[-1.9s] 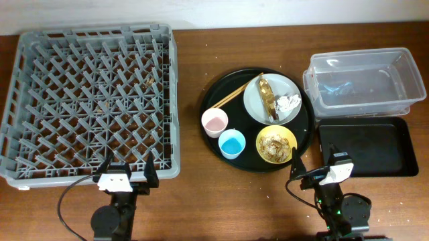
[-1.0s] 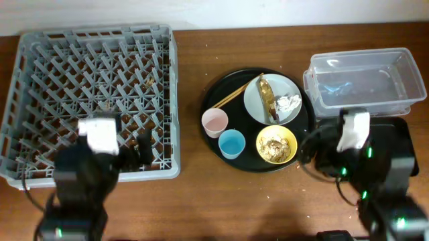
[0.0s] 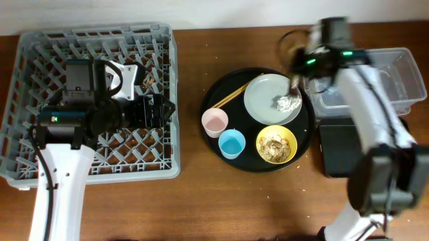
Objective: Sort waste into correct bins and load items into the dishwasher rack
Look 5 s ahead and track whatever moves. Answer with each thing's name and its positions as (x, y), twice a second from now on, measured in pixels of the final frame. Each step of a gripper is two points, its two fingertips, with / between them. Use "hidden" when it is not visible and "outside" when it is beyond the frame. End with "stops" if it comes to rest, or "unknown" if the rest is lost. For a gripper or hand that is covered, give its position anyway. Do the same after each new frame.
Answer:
gold wrapper: (295, 75) (331, 88) (353, 95) stops
crumpled white tissue: (288, 103) (288, 103) (305, 99) (330, 94) (330, 94) hidden (330, 94) stops
yellow bowl: (276, 144) (276, 144) (276, 144) (277, 144) (279, 145) (291, 140) (335, 129) (356, 127) (310, 128) (282, 143) (278, 146)
food scraps: (275, 148) (275, 148) (275, 148) (276, 148) (279, 149) (290, 144) (338, 144) (353, 152) stops
blue cup: (232, 144) (232, 144) (232, 144) (232, 144) (233, 145) (233, 146) (233, 146) (233, 146) (233, 146) (233, 146) (242, 137)
robot's right gripper: (294, 65)/(295, 65) (286, 75)/(303, 80) (289, 88)/(289, 89) (299, 90)/(318, 96) (254, 149)/(268, 147) (268, 139)/(268, 139) (348, 116)/(348, 116) (369, 121)/(369, 121) (346, 126)/(346, 126) (257, 148)/(267, 147) (249, 148)/(249, 148)

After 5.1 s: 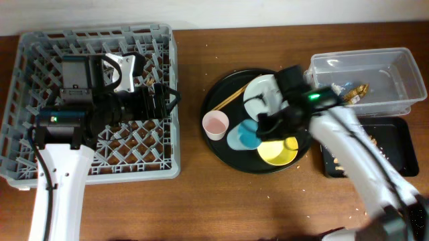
blue cup: (244, 135) (223, 102) (182, 101) (72, 140) (77, 139) (81, 139) hidden (86, 139) hidden (82, 139) (81, 139)
pink cup: (215, 125) (215, 125) (215, 125) (217, 123) (225, 111) (233, 98) (216, 104) (113, 120) (117, 127) stops
robot's left gripper: (151, 99)/(179, 96) (211, 99)/(208, 109) (164, 101)/(175, 97) (67, 148)/(85, 133) (74, 132)/(100, 109) (145, 90)/(159, 90) (211, 104)/(215, 115) (102, 130)/(124, 119) (102, 144)/(132, 126) (138, 111)/(169, 113) (218, 88)/(233, 97)
robot's right gripper: (257, 136)/(257, 136) (232, 94)/(232, 94) (262, 88)/(271, 87) (269, 99)/(283, 98) (222, 119)/(236, 115) (245, 95)/(245, 95) (221, 94)/(221, 94) (260, 98)/(277, 100) (260, 105)/(281, 106) (245, 121)/(266, 118) (276, 111)/(305, 118)

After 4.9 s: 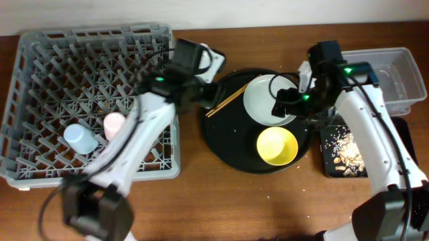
yellow bowl: (278, 146) (278, 146) (281, 144) (281, 144) (281, 143) (280, 143) (280, 143) (282, 143) (287, 142) stops
wooden chopstick: (233, 94) (233, 94) (231, 97) (231, 97) (231, 97) (231, 97) (232, 97) (217, 95) (181, 91) (160, 92) (158, 92)
wooden chopstick: (235, 96) (235, 96) (233, 98) (233, 99) (233, 99) (233, 98) (233, 98) (234, 100) (235, 106) stops
robot's left gripper: (204, 84)/(223, 93) (224, 97)/(230, 101) (221, 100)/(227, 104) (222, 102)/(226, 104) (221, 91)/(225, 93) (220, 101)/(226, 106) (219, 96)/(226, 101) (224, 106)/(227, 108) (205, 93)/(206, 94) (161, 97)/(169, 95) (140, 63)/(156, 61)

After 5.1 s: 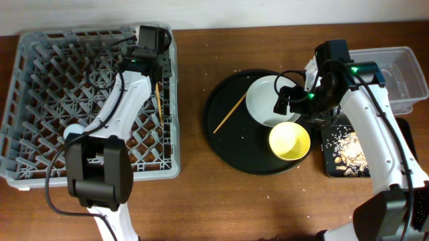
yellow bowl: (290, 141) (290, 141) (290, 141) (291, 140) (292, 139) (245, 122) (166, 95) (107, 75) (128, 84) (141, 90) (141, 90)
wooden chopstick: (235, 108) (235, 108) (235, 108) (214, 96) (182, 89) (165, 101) stops
pale grey plate: (275, 101) (275, 101) (275, 101) (275, 100) (274, 100) (274, 100) (274, 100) (274, 100) (274, 100) (259, 110) hidden
robot's left gripper: (146, 65)/(159, 63) (156, 50)/(156, 50) (184, 63)/(207, 67) (225, 111)/(231, 114) (163, 80)/(163, 80) (204, 91)/(220, 92) (265, 137)/(265, 137) (97, 85)/(97, 85) (154, 78)/(176, 80) (244, 108)/(244, 108) (66, 61)/(66, 61)
robot's right gripper: (275, 110)/(306, 118) (275, 110)/(306, 118) (275, 110)/(306, 118) (275, 110)/(306, 118) (275, 110)/(306, 118) (312, 101)/(340, 119) (325, 105)/(352, 125) stops

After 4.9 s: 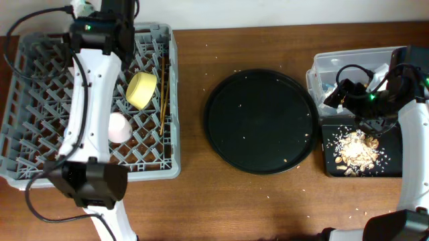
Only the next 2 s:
robot's left gripper: (68, 55)/(68, 55) (122, 70)/(138, 73) (109, 100)/(156, 100) (110, 101)/(157, 101) (90, 93)/(139, 88)
robot's right gripper: (325, 102)/(352, 122) (324, 101)/(351, 122) (271, 121)/(306, 113) (291, 149)/(327, 140) (290, 151)/(325, 142)

